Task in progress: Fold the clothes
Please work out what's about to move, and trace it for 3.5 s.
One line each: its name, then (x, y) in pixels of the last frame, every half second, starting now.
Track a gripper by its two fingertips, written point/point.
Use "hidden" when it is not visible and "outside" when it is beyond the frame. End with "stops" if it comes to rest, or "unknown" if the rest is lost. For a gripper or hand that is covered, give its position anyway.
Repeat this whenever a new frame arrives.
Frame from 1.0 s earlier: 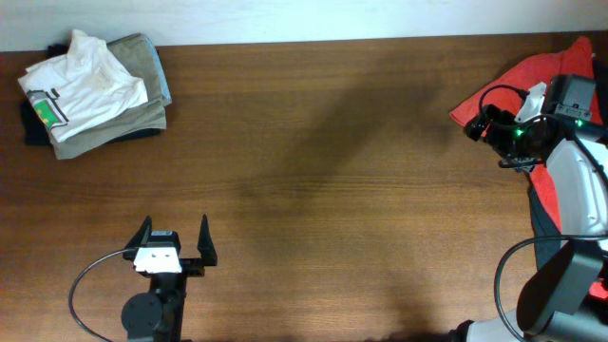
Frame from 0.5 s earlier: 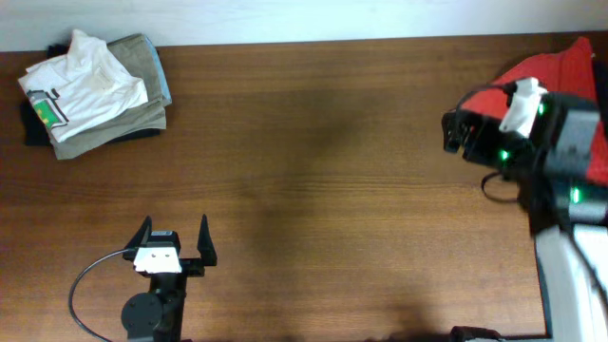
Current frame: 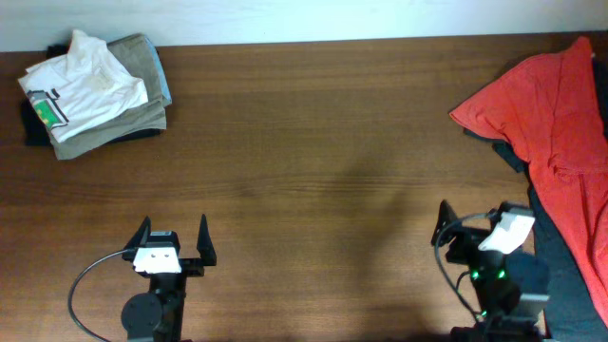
robot's right gripper: (445, 202)/(491, 210) (427, 212)/(476, 207) (435, 202)/(488, 195) (432, 201)/(483, 196) (427, 208)/(475, 204) stops

